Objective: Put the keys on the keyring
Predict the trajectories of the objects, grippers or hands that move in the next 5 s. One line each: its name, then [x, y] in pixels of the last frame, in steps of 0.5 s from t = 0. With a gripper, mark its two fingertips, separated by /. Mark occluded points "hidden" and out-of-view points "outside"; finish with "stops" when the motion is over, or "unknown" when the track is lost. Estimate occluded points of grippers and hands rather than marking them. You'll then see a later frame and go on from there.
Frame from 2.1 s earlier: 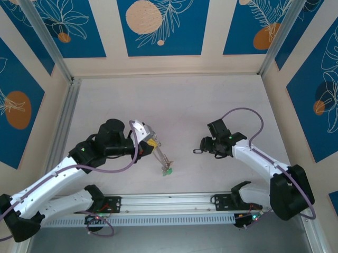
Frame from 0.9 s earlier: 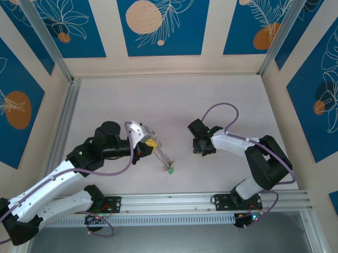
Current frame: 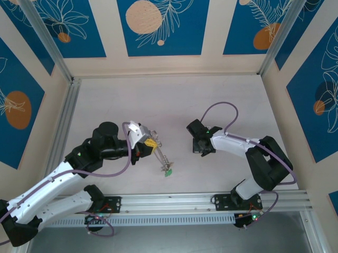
large metal keyring with tagged keys: [160, 152] [160, 152] [155, 153] [156, 155] [156, 157] [157, 159] [159, 159] [161, 156] stops
key with black tag: [200, 151] hidden [172, 157] [166, 157] [160, 157] [162, 156] [161, 156] [158, 157] stops
robot's left gripper: [157, 145]/[157, 145] [156, 145]/[157, 145] [152, 147]/[152, 147] [152, 149]/[152, 150] [152, 150]/[152, 150] [152, 150]/[152, 150] [152, 150]/[152, 150] [151, 149]/[151, 149] [152, 146]/[152, 146] [150, 138]/[150, 139] [148, 137]/[151, 138]
robot's right gripper: [203, 148]/[203, 148] [194, 143]/[194, 143] [172, 153]/[172, 153] [159, 157]/[159, 157] [158, 149]/[158, 149] [159, 146]/[159, 146] [158, 147]/[158, 147] [164, 147]/[168, 139] [175, 144]/[182, 137] [180, 142]/[190, 140] [177, 151]/[186, 150]

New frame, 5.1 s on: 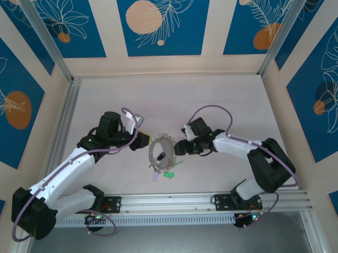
large metal keyring with tagged keys: [162, 154] [162, 154] [163, 154] [163, 152] [165, 150] [161, 134] [159, 134] [163, 138] [173, 150] [176, 155] [172, 154]
robot's left gripper: [149, 136]/[152, 138] [148, 134]/[151, 136] [147, 133]/[150, 135] [146, 133]/[149, 135] [145, 133]/[148, 134] [145, 136]/[148, 139] [144, 136]/[148, 140] [145, 136]/[149, 140] [146, 134]/[151, 137] [155, 137]/[156, 139] [163, 143]/[162, 147]
robot's right gripper: [176, 152]/[185, 151] [171, 154]/[178, 152] [174, 154]/[175, 154] [172, 149]/[172, 149] [164, 142]/[164, 142] [161, 128]/[161, 128] [160, 127]/[160, 127] [166, 128]/[166, 128] [181, 145]/[181, 145] [180, 145]/[180, 145] [172, 147]/[172, 147]

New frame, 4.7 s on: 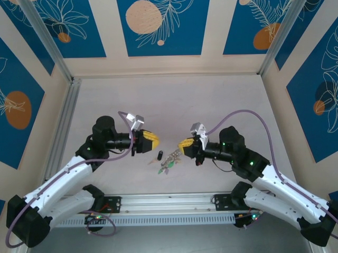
large metal keyring with tagged keys: [175, 156] [171, 153] [169, 153] [167, 154] [166, 155] [167, 158] [167, 158] [164, 157] [161, 157] [157, 160] [160, 166]
robot's left gripper: [158, 139]/[159, 142] [163, 145]/[163, 148] [165, 150]/[165, 151] [166, 151]/[166, 151] [165, 151]/[165, 151] [164, 147]/[164, 151] [164, 149]/[164, 149] [164, 147]/[164, 147] [159, 144]/[159, 144] [154, 152]/[155, 152] [158, 159]/[158, 159]
robot's right gripper: [179, 145]/[179, 145] [170, 146]/[170, 146] [167, 144]/[167, 144] [165, 146]/[165, 146] [164, 147]/[164, 147] [165, 149]/[165, 149] [165, 148]/[165, 148] [171, 149]/[173, 139] [176, 150]/[178, 143] [174, 155]/[175, 148] [170, 163]/[171, 156]

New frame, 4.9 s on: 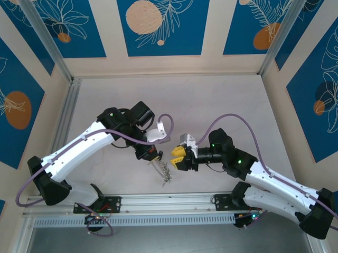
large metal keyring with tagged keys: [159, 166] [164, 170] [165, 170] [167, 169] [168, 167] [170, 163] [169, 159] [168, 157] [168, 152] [167, 153] [165, 155]
robot's left gripper: [156, 158]/[156, 158] [160, 163]/[160, 163] [161, 164]/[161, 164] [163, 162]/[163, 162] [163, 161]/[163, 168] [167, 151]/[167, 159] [168, 151]/[168, 154] [168, 152]/[168, 152] [166, 149]/[166, 149] [161, 152]/[161, 152] [161, 154]/[161, 154]
robot's right gripper: [171, 161]/[171, 155] [169, 164]/[169, 157] [166, 165]/[165, 160] [165, 163]/[165, 163] [169, 162]/[169, 162] [170, 157]/[170, 157] [168, 152]/[168, 152] [168, 151]/[168, 151] [167, 154]/[169, 146] [170, 154]/[172, 147] [164, 154]/[164, 149]

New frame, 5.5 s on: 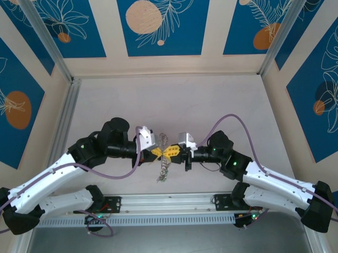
large metal keyring with tagged keys: [164, 158] [165, 162] [165, 158] [165, 155] [156, 150] [143, 145] [138, 145] stops
key with black tag: [156, 158] [156, 158] [156, 158] [156, 158] [156, 158] [156, 158] [156, 158] [159, 159] [165, 162] [170, 165] [172, 164]
robot's left gripper: [161, 154]/[161, 154] [163, 152]/[163, 154] [164, 152]/[164, 152] [163, 148]/[163, 148] [154, 141]/[154, 142] [136, 136]/[136, 136] [133, 137]/[133, 137] stops
robot's right gripper: [164, 153]/[164, 153] [164, 153]/[164, 153] [165, 152]/[165, 152] [164, 159]/[165, 146] [179, 142]/[188, 136] [163, 150]/[173, 146] [154, 152]/[163, 148] [157, 154]/[164, 152] [160, 154]/[160, 153] [172, 155]/[172, 155] [169, 163]/[175, 158]

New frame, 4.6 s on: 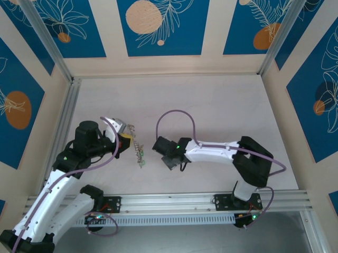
large metal keyring with tagged keys: [136, 145] [137, 146] [139, 148] [139, 147] [139, 147] [139, 146] [139, 146] [140, 149] [143, 154] [145, 159] [145, 160]
key with black tag: [171, 166] [173, 164] [173, 164] [173, 164] [173, 165] [173, 163] [173, 161] [168, 158] [160, 156] [152, 154] [149, 154]
robot's left gripper: [132, 138]/[132, 138] [132, 138]/[132, 138] [133, 139]/[133, 139] [133, 139]/[133, 139] [133, 138]/[133, 138] [133, 137]/[133, 137] [133, 137]/[133, 137] [137, 142]/[137, 142] [141, 148]/[141, 148] [143, 150]/[143, 150] [143, 153]/[143, 153]
robot's right gripper: [173, 157]/[173, 157] [172, 161]/[178, 157] [179, 164]/[184, 161] [176, 165]/[180, 161] [175, 167]/[180, 164] [176, 165]/[177, 165] [176, 161]/[176, 161] [171, 150]/[171, 150] [161, 150]/[161, 150] [154, 151]/[154, 151] [151, 152]/[151, 152]

